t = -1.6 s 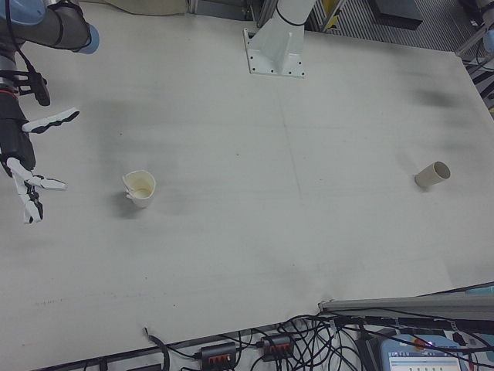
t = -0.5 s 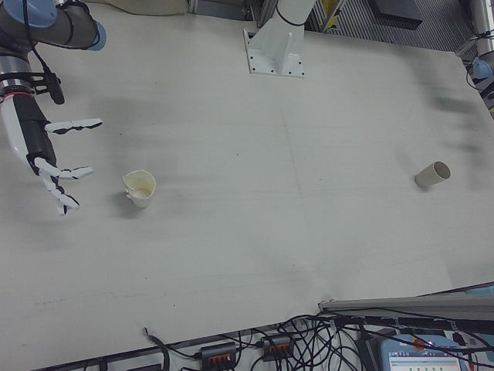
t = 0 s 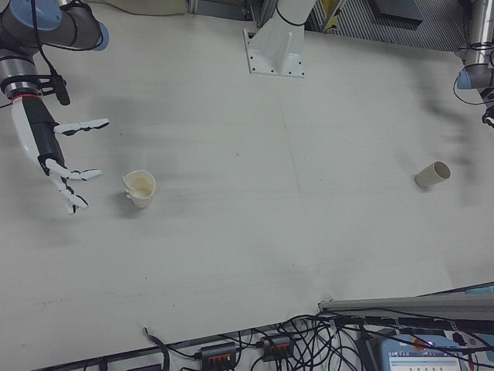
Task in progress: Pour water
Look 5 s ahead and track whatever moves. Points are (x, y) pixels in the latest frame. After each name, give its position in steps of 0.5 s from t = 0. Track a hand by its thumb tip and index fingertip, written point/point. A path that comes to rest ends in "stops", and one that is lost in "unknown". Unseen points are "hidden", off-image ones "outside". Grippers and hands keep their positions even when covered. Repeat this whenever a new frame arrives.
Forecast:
left robot hand: (109, 121)/(101, 172) (114, 115)/(107, 164) (118, 111)/(111, 156) (119, 112)/(112, 158) (119, 111)/(112, 158) (118, 111)/(111, 158) (118, 111)/(111, 158) (117, 111)/(110, 158) (116, 111)/(108, 161) stops
right robot hand: outside outside (468, 132)/(492, 184) (458, 132)/(488, 188) (446, 137)/(477, 190) (435, 143)/(466, 192) (429, 149)/(460, 196) (425, 156)/(455, 200) (416, 157)/(444, 202) (416, 158)/(438, 194) (420, 160)/(437, 182)

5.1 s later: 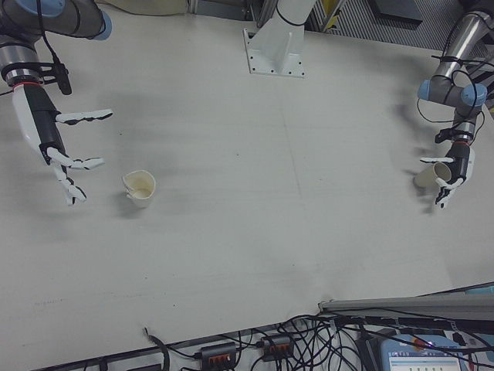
white paper cup with spout: (140, 189) (140, 189) (140, 189) (140, 189) (142, 186) (149, 177) (180, 151) (222, 116) (294, 108) (388, 118) (341, 130)
gray cylindrical cup: (432, 175) (436, 170) (441, 166) (446, 162) (451, 158) (456, 154) (451, 149) (441, 145) (419, 143) (389, 143) (408, 145)
left robot hand: (113, 112)/(104, 161) (102, 116)/(92, 167) (111, 127)/(102, 181) (133, 143)/(125, 200) (149, 155)/(146, 207) (154, 156)/(159, 185) (182, 132)/(192, 154) (222, 96)/(235, 118) (289, 91)/(308, 117) (375, 108)/(402, 140) (336, 122)/(352, 147)
right robot hand: (421, 160)/(437, 179) (426, 159)/(442, 175) (432, 157)/(447, 170) (438, 153)/(454, 166) (443, 149)/(459, 162) (448, 145)/(465, 158) (442, 140)/(458, 152) (432, 134)/(446, 147) (410, 131)/(421, 144) (380, 129)/(388, 143) (399, 131)/(407, 146)

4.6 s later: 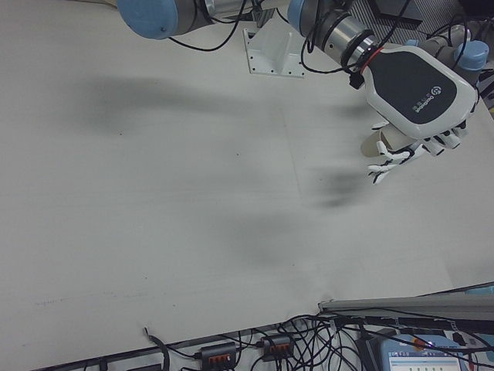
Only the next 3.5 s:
white paper cup with spout: (412, 121) (317, 133) (222, 145) (127, 158) (98, 183) (70, 209) (80, 230) (87, 240)
gray cylindrical cup: (381, 143) (417, 145) (452, 147) (488, 149) (490, 148) (492, 148) (487, 149) (474, 154)
left robot hand: (398, 112)/(426, 145) (315, 125)/(327, 148) (232, 138)/(227, 151) (150, 151)/(127, 154) (114, 165)/(84, 199) (78, 179)/(41, 245) (76, 166)/(40, 248) (80, 160)/(45, 246)
right robot hand: (372, 128)/(379, 143) (409, 132)/(417, 147) (445, 135)/(455, 150) (482, 138)/(492, 154) outside outside (472, 142)/(489, 151) (462, 146)/(476, 155)

